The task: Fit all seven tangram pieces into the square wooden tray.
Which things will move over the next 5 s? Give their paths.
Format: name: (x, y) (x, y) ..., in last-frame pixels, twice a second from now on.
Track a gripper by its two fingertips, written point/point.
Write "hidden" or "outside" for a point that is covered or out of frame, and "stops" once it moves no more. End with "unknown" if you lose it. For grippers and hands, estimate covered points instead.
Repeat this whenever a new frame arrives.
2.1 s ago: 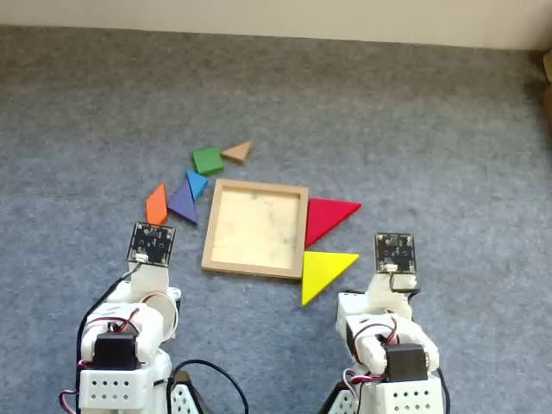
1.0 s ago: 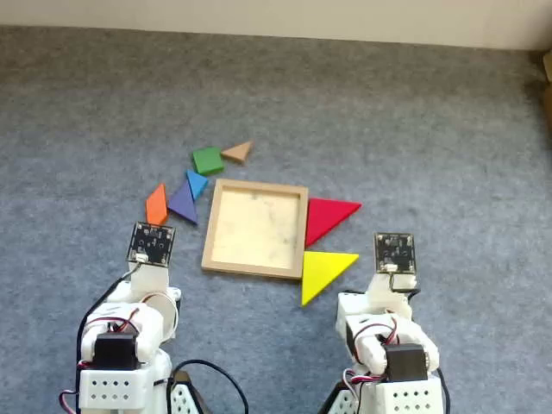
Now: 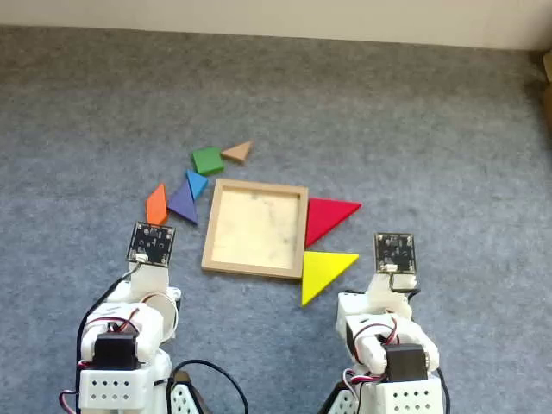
large red triangle: (326, 216) (326, 216) (326, 216) (326, 216) (326, 216) (326, 216) (326, 217) (327, 221) (329, 225) stops
right gripper: (367, 317)/(378, 317) (382, 316)/(392, 317) (391, 279)/(401, 282) (379, 246)/(390, 250) (357, 230)/(375, 240) (335, 214)/(360, 230) (317, 202)/(349, 223) (317, 204)/(351, 227) (318, 206)/(353, 230) stops

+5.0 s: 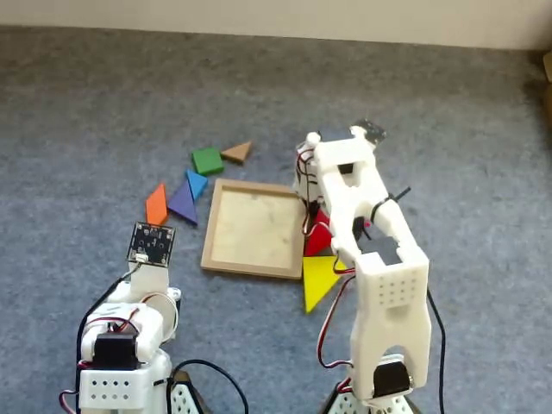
large red triangle: (331, 229) (331, 229) (331, 229) (331, 229) (333, 226) (346, 222) (363, 238) stops
right gripper: (320, 210)/(354, 233) (321, 209)/(352, 233) (322, 209)/(349, 234) (323, 209)/(347, 235) (328, 207)/(345, 233) (330, 199)/(345, 222) (315, 200)/(333, 213) (345, 210)/(366, 218) (375, 220)/(398, 223) (364, 232)/(398, 236) (348, 226)/(390, 234)

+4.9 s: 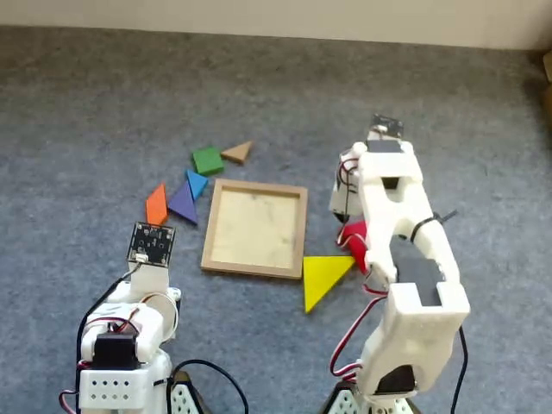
large red triangle: (363, 238) (363, 238) (363, 238) (364, 237) (360, 224) (331, 228) (296, 236) (283, 239) (280, 241) (284, 233) (286, 227)
right gripper: (350, 227)/(391, 234) (340, 224)/(387, 235) (338, 231)/(384, 236) (342, 231)/(381, 235) (339, 218)/(376, 221) (310, 223)/(346, 224) (276, 234)/(311, 231) (264, 238)/(299, 234) (261, 238)/(295, 229) (267, 235)/(301, 224) (274, 231)/(312, 219)

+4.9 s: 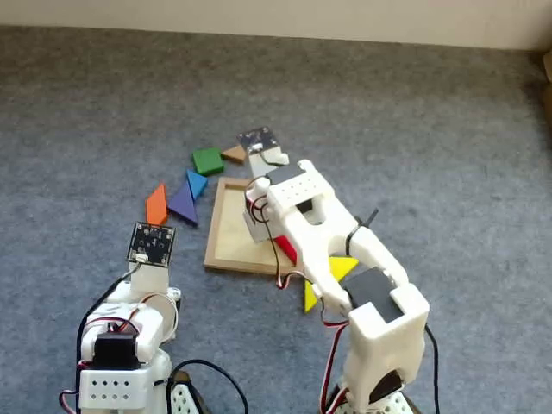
large yellow triangle: (323, 276) (323, 276) (323, 276) (323, 276) (322, 273) (319, 276) (313, 285) (309, 296) stops
right gripper: (269, 230)/(307, 219) (292, 233)/(329, 221) (304, 251)/(343, 251) (311, 266)/(351, 277) (310, 254)/(349, 267) (309, 250)/(349, 261) (316, 251)/(358, 257) (331, 252)/(374, 252) (323, 259)/(367, 260) (294, 283)/(337, 286) (281, 283)/(324, 286)

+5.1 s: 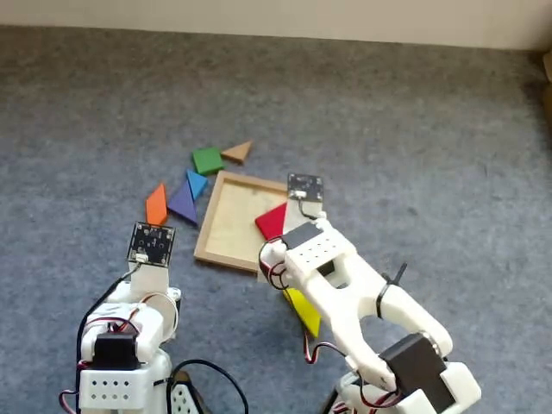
large yellow triangle: (309, 296) (310, 296) (319, 302) (324, 307) stops
right gripper: (279, 283)/(323, 285) (279, 282)/(323, 285) (287, 292)/(329, 293) (296, 309)/(337, 305) (306, 327)/(346, 315) (313, 329)/(349, 311) (312, 323)/(347, 304) (307, 317)/(344, 300) stops

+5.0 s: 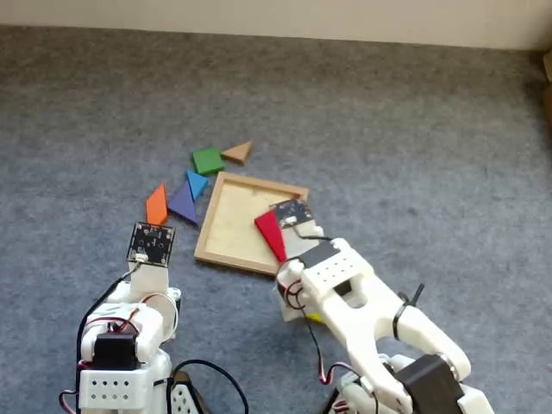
right gripper: (305, 315)/(343, 299) (304, 323)/(341, 304) (306, 320)/(342, 301) (306, 320)/(342, 301) (306, 320)/(343, 300) (308, 321)/(345, 298) (308, 317)/(349, 287) (303, 294)/(351, 260) (304, 297)/(355, 264) (313, 324)/(362, 290) (314, 327)/(361, 292)

